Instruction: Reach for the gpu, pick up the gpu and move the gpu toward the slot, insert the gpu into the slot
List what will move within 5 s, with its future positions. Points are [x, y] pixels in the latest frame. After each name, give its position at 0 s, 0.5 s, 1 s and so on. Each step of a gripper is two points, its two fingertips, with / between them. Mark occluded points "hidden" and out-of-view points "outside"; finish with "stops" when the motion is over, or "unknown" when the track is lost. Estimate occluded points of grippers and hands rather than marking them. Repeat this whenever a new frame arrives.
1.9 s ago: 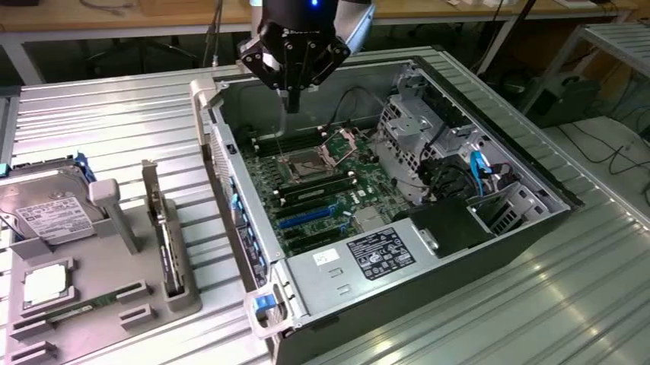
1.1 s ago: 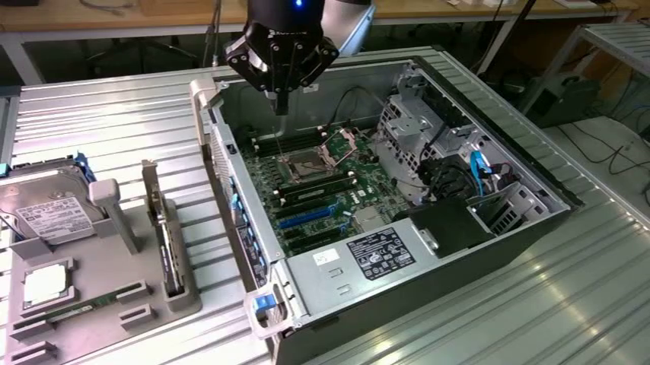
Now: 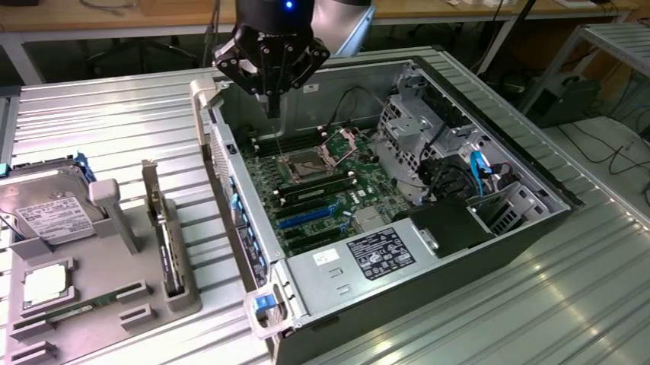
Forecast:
gripper: [273, 112]/[273, 112] [265, 114]/[264, 114] [259, 115]/[259, 115] [255, 116]/[254, 116] [251, 117]/[250, 118] [245, 119]/[245, 119] [239, 121]/[238, 121] [233, 122]/[233, 122] [229, 124]/[228, 124] [222, 126]/[222, 126] [217, 128]/[217, 128]

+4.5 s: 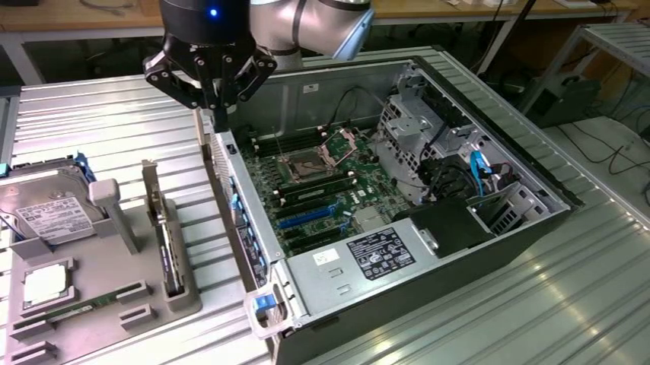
gripper: [222, 126]/[222, 126] [217, 128]/[217, 128] [211, 130]/[211, 130] [205, 133]/[205, 133] [199, 135]/[199, 135] [194, 137]/[193, 137] [188, 140]/[187, 140] [184, 143]/[183, 143] [180, 145]/[179, 145] [175, 147]/[174, 147] [168, 149]/[168, 149]

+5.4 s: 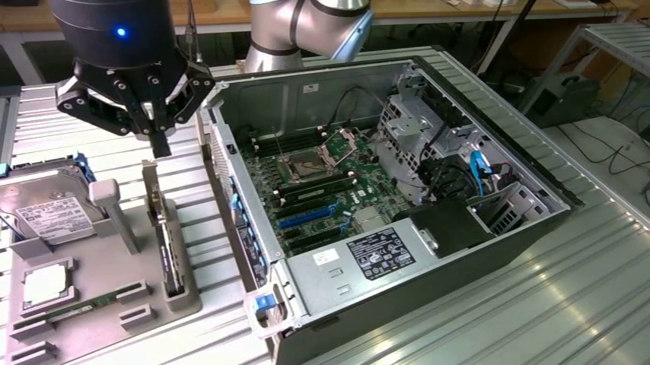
gripper: [163, 151]/[162, 151] [155, 153]/[155, 153] [145, 155]/[144, 155] [136, 158]/[136, 158] [129, 159]/[128, 160] [128, 160]/[128, 160] [128, 160]/[128, 160] [130, 159]/[126, 160] [139, 157]/[116, 163] [153, 151]/[99, 165] [159, 153]/[93, 169]

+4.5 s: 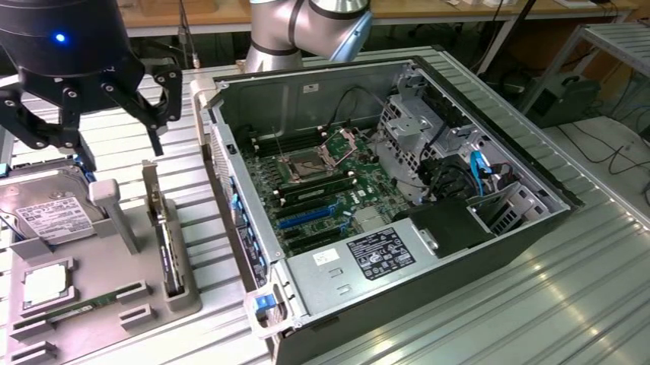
gripper: [153, 151]/[99, 165] [159, 153]/[93, 169] [161, 157]/[95, 172] [164, 163]/[99, 178] [167, 168]/[103, 182] [169, 174]/[106, 189] [171, 180]/[109, 196] [173, 187]/[113, 202] [175, 193]/[116, 208] [177, 198]/[119, 214] [178, 203]/[122, 218]

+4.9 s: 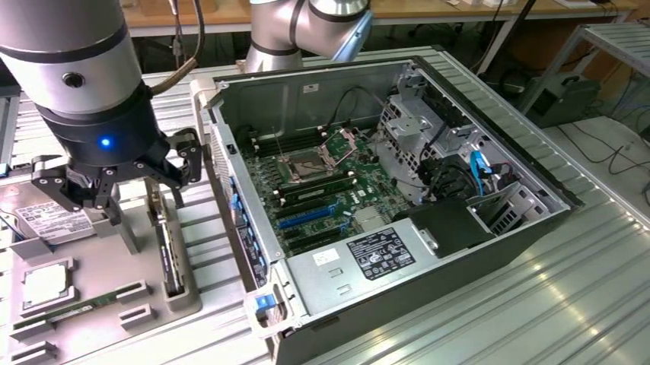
gripper: [178, 202]/[121, 217] [180, 207]/[124, 223] [181, 212]/[127, 227] [182, 216]/[129, 231] [184, 220]/[132, 235] [184, 221]/[133, 238] [185, 224]/[134, 241] [186, 228]/[137, 245] [187, 231]/[139, 249] stops

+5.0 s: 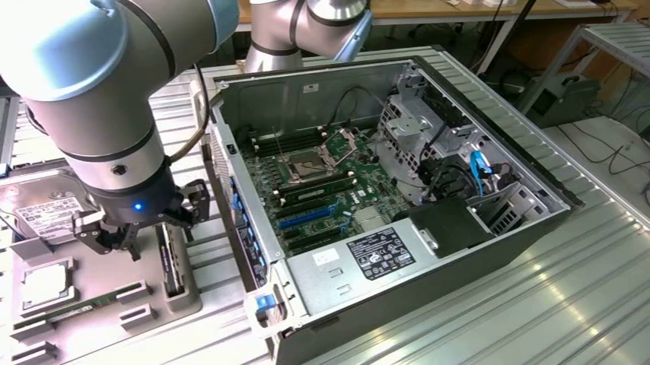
graphics card: [165, 234] [165, 234] [165, 234] [165, 234] [165, 234] [164, 234] [164, 234] [164, 234] [162, 232] [159, 228] [154, 221]
gripper: [189, 236]/[141, 252] [189, 236]/[141, 252] [185, 238]/[146, 252] [180, 241]/[153, 250] [180, 241]/[153, 250] [177, 243]/[156, 249] [174, 244]/[160, 248] [174, 244]/[160, 248] [174, 244]/[160, 248] [171, 238]/[157, 242] [168, 229]/[153, 233]

